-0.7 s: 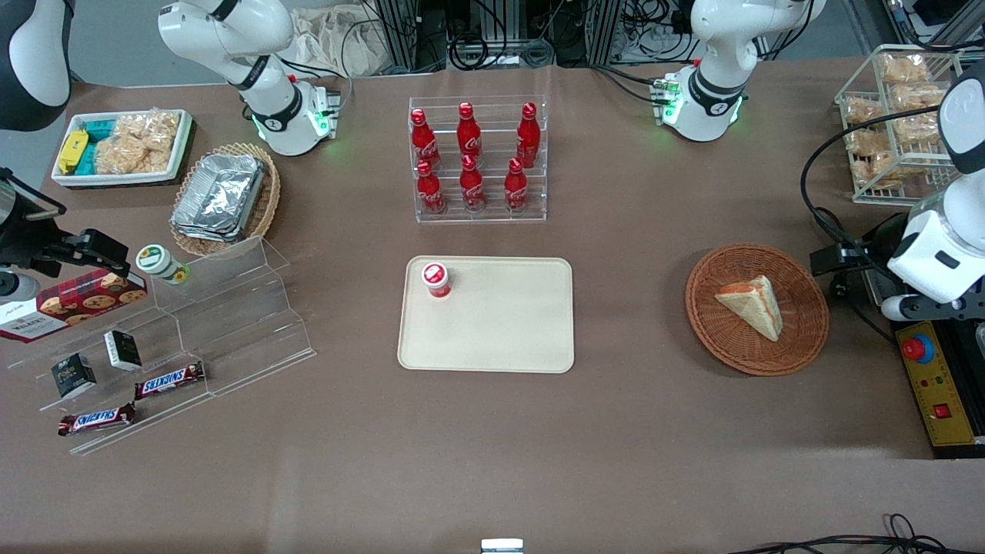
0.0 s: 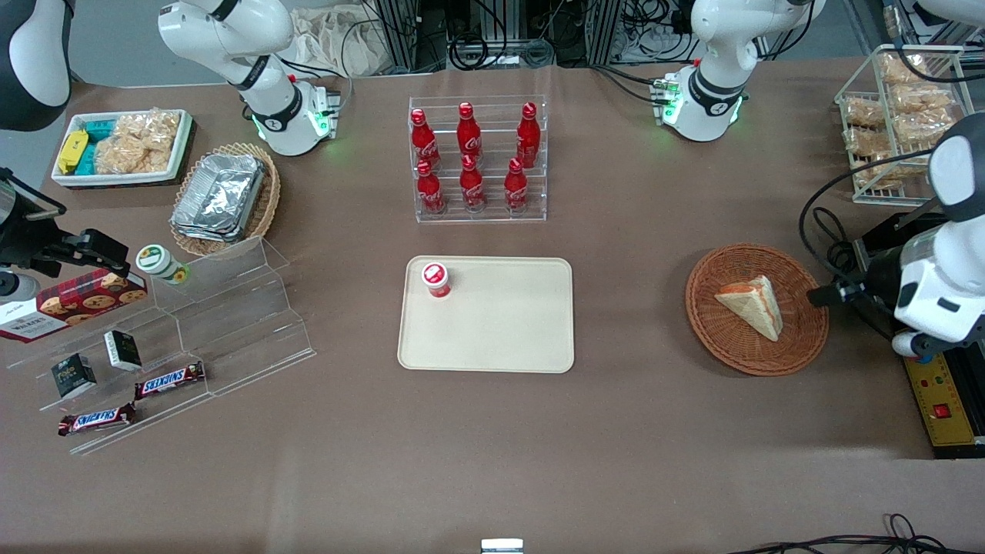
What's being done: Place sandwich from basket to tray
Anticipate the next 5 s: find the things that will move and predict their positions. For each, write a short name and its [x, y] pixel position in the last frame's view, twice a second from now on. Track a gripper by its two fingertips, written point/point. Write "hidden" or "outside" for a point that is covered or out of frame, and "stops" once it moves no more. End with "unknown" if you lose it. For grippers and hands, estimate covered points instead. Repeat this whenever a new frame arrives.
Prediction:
triangular sandwich: [753, 305] [753, 305] [753, 305] [753, 305] [753, 305] [753, 305] [769, 305] [794, 306] [783, 300] [673, 305] hidden
gripper: [812, 307]/[862, 290] [773, 335]/[801, 300] [757, 322]/[780, 288] [752, 311]/[775, 278] [759, 314]/[780, 282] [750, 319]/[771, 289] [751, 320]/[761, 305] [794, 313]/[802, 304] [790, 302]/[801, 297] [636, 313]/[647, 312] [548, 325]/[558, 325]

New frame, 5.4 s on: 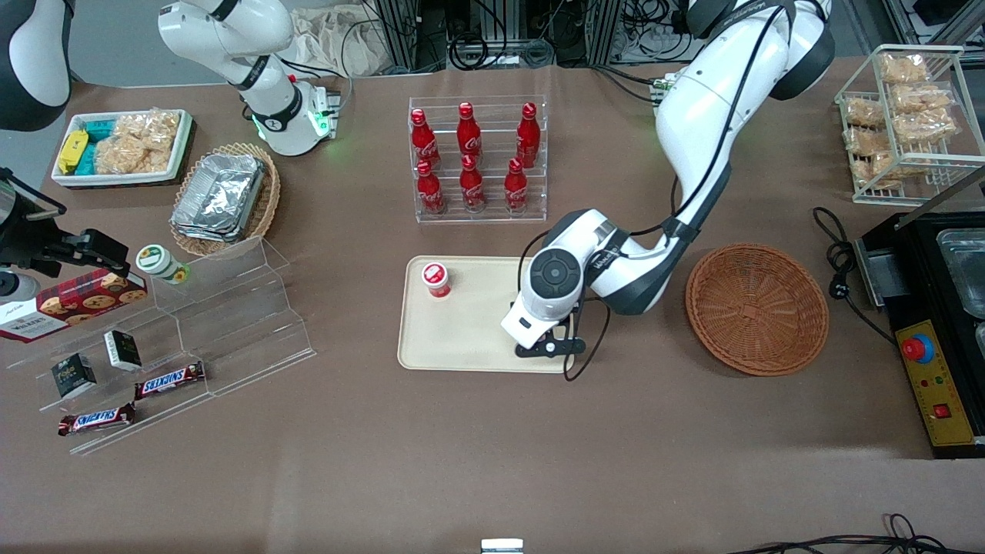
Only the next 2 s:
gripper: [538, 319]/[547, 319] [540, 315]/[558, 314] [540, 323]/[584, 318] [602, 316]/[654, 309] [743, 300]/[801, 298]

